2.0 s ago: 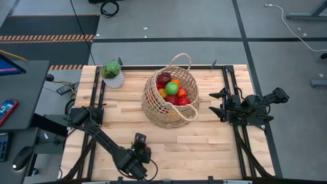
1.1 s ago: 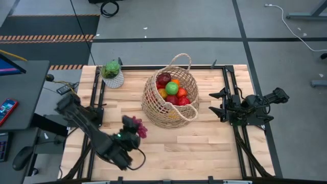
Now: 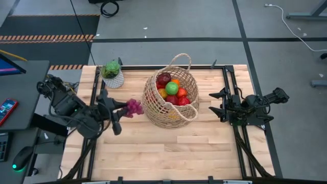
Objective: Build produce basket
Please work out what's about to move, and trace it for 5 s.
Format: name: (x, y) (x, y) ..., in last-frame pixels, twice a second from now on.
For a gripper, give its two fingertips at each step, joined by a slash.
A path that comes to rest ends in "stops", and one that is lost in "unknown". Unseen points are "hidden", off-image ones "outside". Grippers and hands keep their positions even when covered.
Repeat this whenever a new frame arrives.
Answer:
purple grape bunch: (132, 108) (133, 107) (133, 107) (133, 107) (132, 106) (131, 104) (130, 102) (130, 100) (130, 102) (132, 108) (134, 116)
robot's left gripper: (130, 104)/(132, 107) (132, 101)/(133, 105) (133, 103)/(134, 106) (133, 103)/(133, 106) (132, 103)/(133, 105) (132, 103)/(132, 105) (132, 103)/(131, 104) (132, 104)/(131, 103) (132, 104)/(132, 105) (132, 104)/(132, 106) (133, 111)/(133, 113)

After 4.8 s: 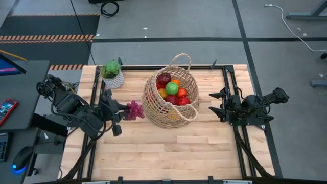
purple grape bunch: (133, 110) (135, 124) (136, 134) (135, 132) (147, 106) (161, 87) (170, 82) (174, 83) (174, 85) (174, 89) (177, 93)
robot's left gripper: (132, 107)/(133, 109) (134, 119)/(135, 121) (136, 128)/(136, 130) (136, 127)/(136, 130) (145, 101)/(146, 104) (160, 83)/(161, 86) (169, 77)/(171, 79) (173, 79)/(174, 81) (171, 83)/(172, 85) (169, 81)/(171, 87) (163, 73)/(166, 83)

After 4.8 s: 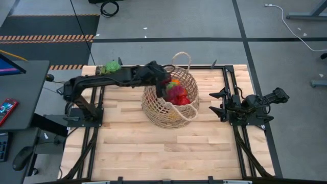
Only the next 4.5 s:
purple grape bunch: (176, 93) (179, 93) (181, 94) (184, 95) stops
robot's left gripper: (166, 74)/(169, 83) (158, 72)/(161, 82) (141, 87)/(143, 93) (134, 101)/(135, 106) (131, 104)/(132, 110) (131, 109)/(130, 115) stops

